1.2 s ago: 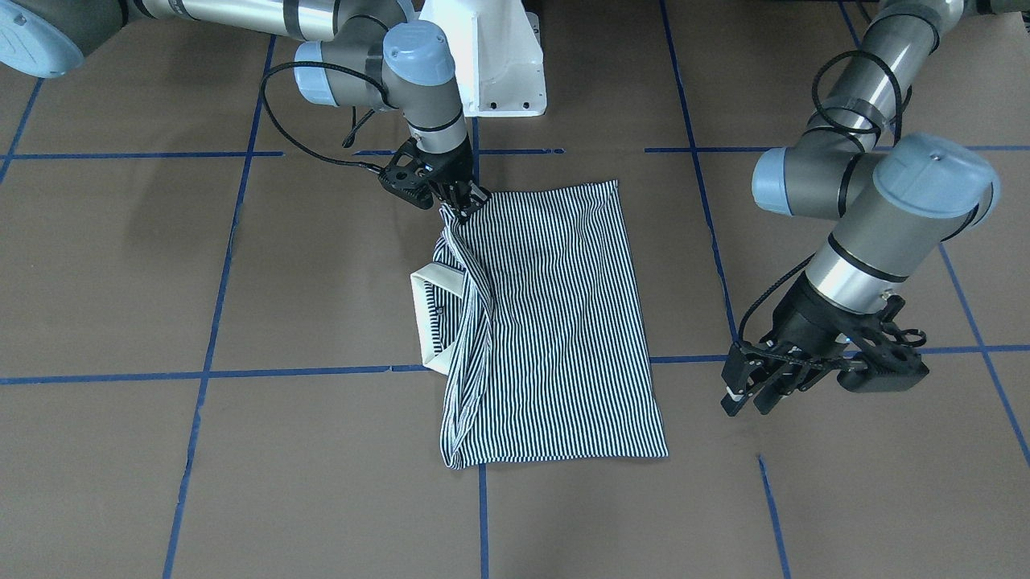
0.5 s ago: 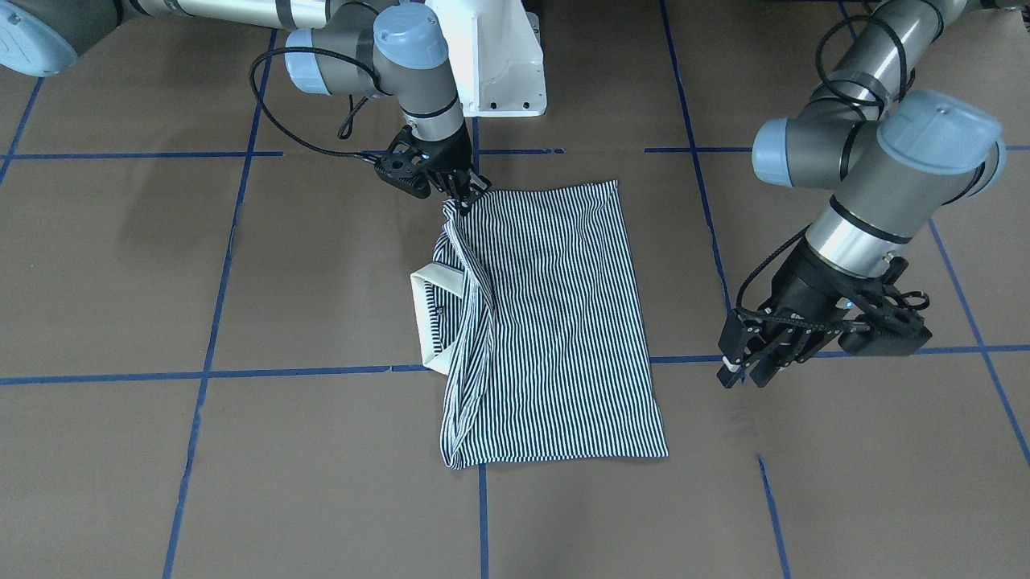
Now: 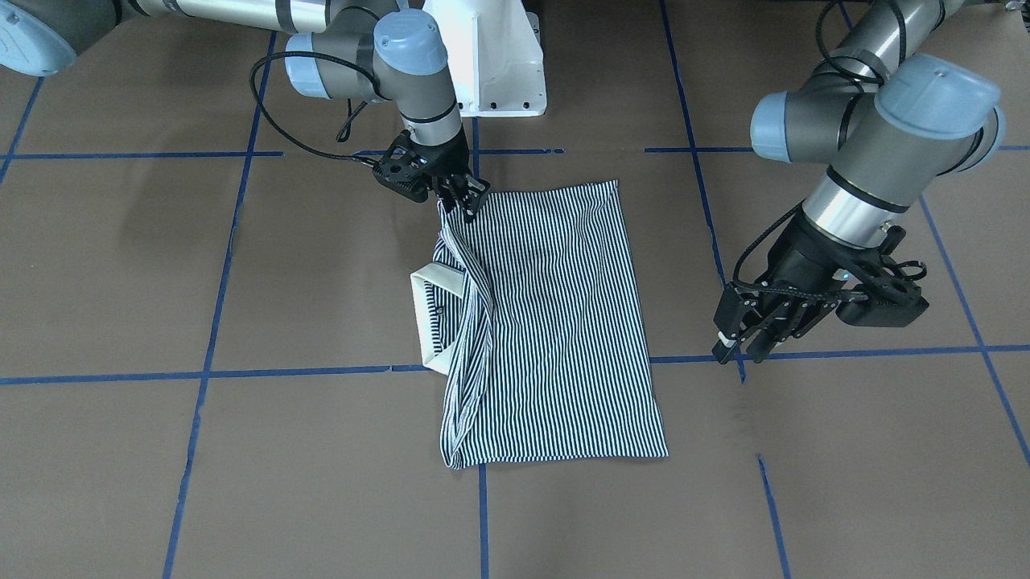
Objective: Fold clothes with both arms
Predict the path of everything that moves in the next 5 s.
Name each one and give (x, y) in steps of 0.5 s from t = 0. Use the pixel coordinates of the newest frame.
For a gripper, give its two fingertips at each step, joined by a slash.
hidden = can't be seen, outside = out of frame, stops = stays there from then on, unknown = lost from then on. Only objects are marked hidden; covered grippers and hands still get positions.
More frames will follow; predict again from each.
striped shirt with white collar: (544, 328) (544, 328) (544, 328) (544, 328) (544, 328) (545, 328) (546, 328) (541, 321) (536, 313) (532, 306) (529, 303)
robot's left gripper: (751, 360)/(718, 360) (749, 359)/(717, 359) (748, 359)/(716, 359) (748, 358)/(716, 358) (746, 353)/(715, 353) (742, 344)/(711, 344) (716, 305)/(685, 305) (669, 246)/(639, 247) (629, 207)/(602, 212) (607, 185)/(582, 192) (604, 173)/(580, 180)
robot's right gripper: (469, 218)/(457, 212) (475, 227)/(443, 210) (473, 229)/(443, 213) (470, 230)/(446, 217) (467, 227)/(454, 221) (473, 222)/(469, 220) (475, 220)/(473, 219) (464, 207)/(462, 206) (458, 193)/(457, 192) stops

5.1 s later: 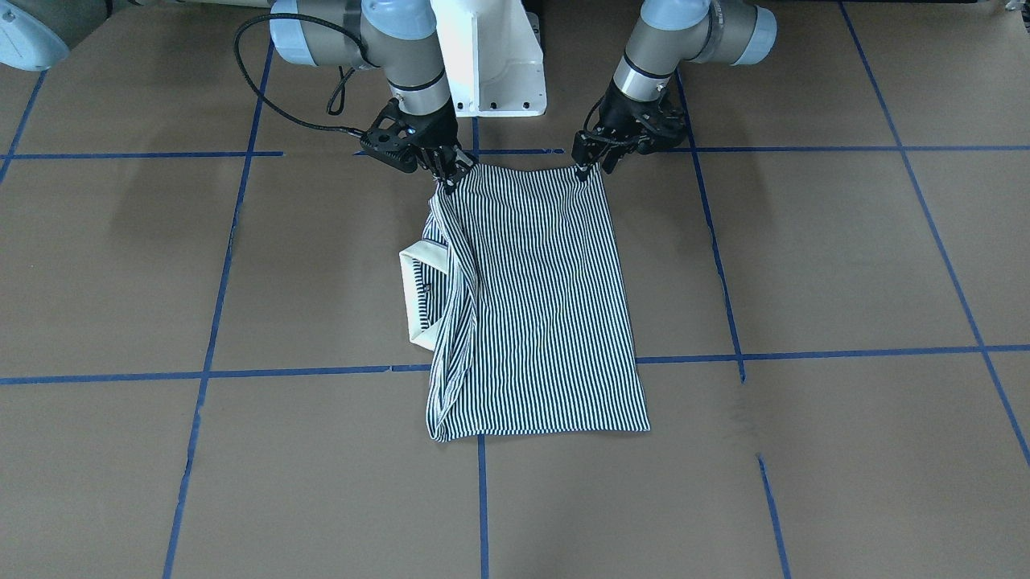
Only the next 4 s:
striped shirt with white collar: (528, 302) (525, 298) (523, 293) (521, 294) (518, 309) (515, 325) (514, 337) stops
robot's left gripper: (604, 173)/(581, 179) (604, 173)/(583, 179) (591, 174)/(591, 174) (586, 143)/(585, 143) (601, 222)/(600, 222) (634, 336)/(632, 336) (650, 402)/(634, 407) (661, 436)/(640, 441) (597, 413)/(595, 413)
robot's right gripper: (452, 190)/(450, 189) (452, 190)/(450, 189) (452, 190)/(450, 189) (441, 164)/(440, 163) (430, 204)/(428, 203) (448, 307)/(446, 306) (442, 387)/(438, 383) (451, 439)/(413, 405) (446, 446)/(396, 407)

